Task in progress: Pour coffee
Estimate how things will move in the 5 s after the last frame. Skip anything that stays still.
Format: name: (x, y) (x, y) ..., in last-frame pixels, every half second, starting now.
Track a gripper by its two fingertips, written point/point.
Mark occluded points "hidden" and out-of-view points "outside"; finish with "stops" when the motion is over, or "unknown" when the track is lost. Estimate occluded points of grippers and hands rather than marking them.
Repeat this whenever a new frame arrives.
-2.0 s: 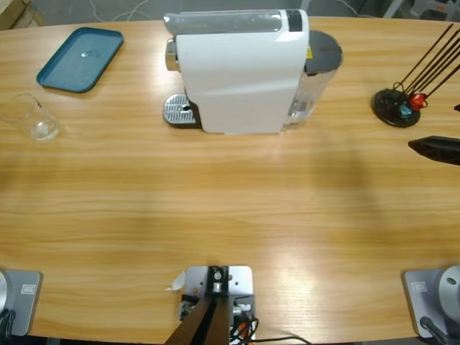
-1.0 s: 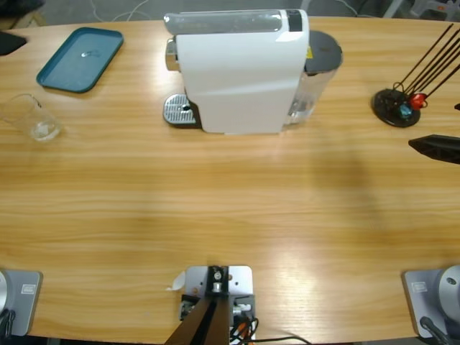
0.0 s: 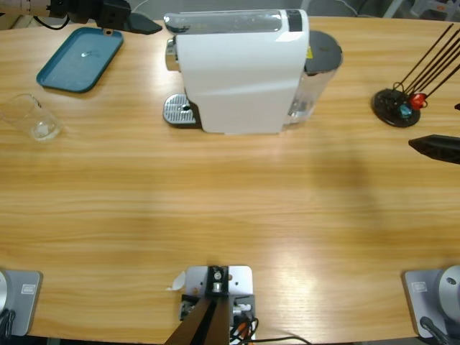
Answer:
silver coffee machine lever: (222, 22) (223, 22) (224, 21) (235, 18) (277, 7) stops
left gripper: (162, 28)/(171, 0) (171, 27)/(179, 6) (175, 24)/(178, 12) (177, 22)/(177, 14) outside (138, 76)/(108, 46) (137, 108)/(101, 70) (137, 114)/(102, 76) (137, 119)/(103, 83) (137, 121)/(102, 85) (135, 124)/(101, 88)
right gripper: (408, 142)/(454, 107) (408, 142)/(454, 107) (408, 142)/(454, 107) (410, 141)/(455, 106) (420, 125)/(459, 97) (430, 91)/(453, 83) (397, 100)/(423, 92) (398, 103)/(421, 95) (404, 102)/(420, 95) (410, 101)/(418, 97) (412, 101)/(418, 97)

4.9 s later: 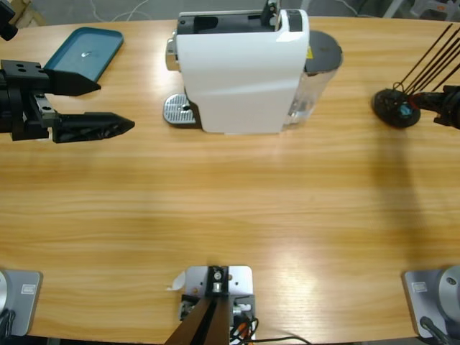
red coffee capsule: (417, 101) (417, 101) (425, 94) (445, 75) (379, 204) (310, 330) (310, 306) (310, 305) stops
left gripper: (135, 124)/(101, 88) (134, 126)/(101, 89) (134, 133)/(101, 98) (135, 132)/(102, 97) (135, 136)/(103, 100) (136, 142)/(104, 105) (135, 149)/(104, 111) (133, 153)/(102, 114) (130, 155)/(100, 116) (128, 157)/(98, 117) (126, 158)/(95, 119)
right gripper: (412, 101)/(418, 97) (413, 101)/(419, 97) (423, 94)/(429, 90) (445, 75)/(450, 70) outside outside (429, 102)/(454, 97) (406, 106)/(430, 101) (397, 111)/(420, 104) (396, 114)/(415, 106) (398, 112)/(410, 106)

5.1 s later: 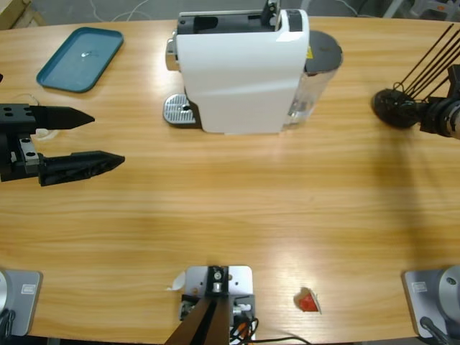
blue coffee capsule: (406, 111) (408, 109) (407, 110) (407, 110) (407, 110) hidden hidden (411, 102) (412, 101) (408, 106) (406, 109)
left gripper: (125, 158)/(95, 119) (124, 162)/(94, 123) (123, 163)/(94, 124) (124, 162)/(94, 124) (124, 164)/(94, 127) (124, 164)/(94, 127) (124, 166)/(93, 129) (124, 169)/(94, 132) (124, 169)/(94, 132) (124, 169)/(95, 132) (123, 172)/(94, 135)
right gripper: (399, 111)/(410, 106) (409, 107)/(416, 102) (411, 108)/(420, 103) (403, 112)/(413, 107) (400, 110)/(410, 105) (400, 108)/(408, 103) (400, 106)/(408, 101) (412, 98)/(418, 93) (415, 95)/(422, 90) (403, 99)/(419, 93) (397, 104)/(417, 97)

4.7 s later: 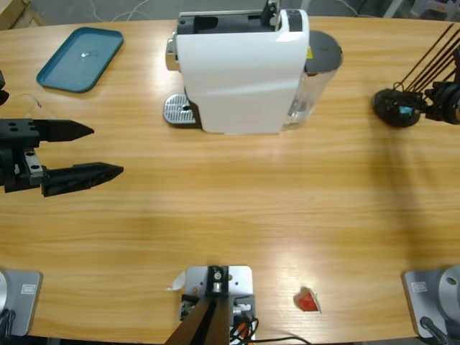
blue coffee capsule: (406, 109) (407, 109) (407, 108) (408, 108) (409, 107) (409, 107) (410, 106) (410, 106) (412, 103) (421, 91) hidden
left gripper: (124, 169)/(95, 132) (121, 175)/(93, 137) (118, 181)/(90, 141) stops
right gripper: (397, 101)/(417, 95) (397, 106)/(417, 99) (396, 111)/(417, 103) (397, 113)/(418, 105) (399, 113)/(418, 105) (401, 112)/(417, 105) (403, 111)/(415, 105) (405, 111)/(415, 105) (407, 109)/(417, 102) (415, 97)/(426, 91) outside

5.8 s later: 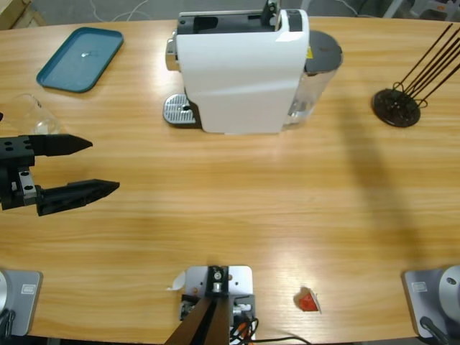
silver coffee machine lever: (277, 7) (277, 7) (277, 7) (277, 7) (277, 7) (277, 7) (277, 7) hidden (276, 7) (269, 7) (256, 9)
blue coffee capsule: hidden hidden hidden (177, 8) (190, 14) (198, 17) hidden hidden hidden hidden hidden
left gripper: (120, 184)/(93, 144) (107, 178)/(80, 138) (94, 172)/(66, 131) (83, 168)/(54, 126) (81, 171)/(53, 128) (79, 171)/(50, 129) (75, 166)/(45, 127) (66, 165)/(37, 128) (63, 169)/(34, 133) (63, 170)/(34, 134) (64, 173)/(36, 136)
right gripper: outside outside outside (179, 12)/(182, 1) (191, 19)/(195, 6) (181, 29)/(198, 6) (137, 42)/(186, 1) (167, 53)/(214, 6) outside outside outside

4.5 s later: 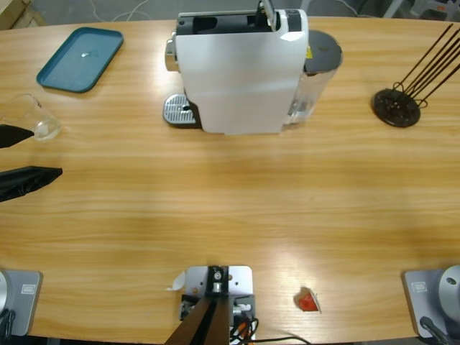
silver coffee machine lever: (269, 7) (256, 9) (231, 19) (222, 23) stops
left gripper: (63, 170)/(34, 134) (64, 173)/(36, 136) (64, 175)/(36, 137) (51, 163)/(31, 129) (17, 131)/(15, 107) (13, 116)/(24, 102) (11, 115)/(25, 96) (11, 120)/(27, 96) (19, 120)/(34, 100) (26, 115)/(41, 102) (30, 112)/(45, 103)
right gripper: outside outside (183, 22)/(188, 11) (213, 27)/(227, 9) (281, 47)/(316, 10) (298, 80)/(341, 28) (279, 83)/(325, 31) (254, 85)/(304, 38) (240, 95)/(290, 50) (233, 101)/(283, 58) (229, 104)/(279, 63)

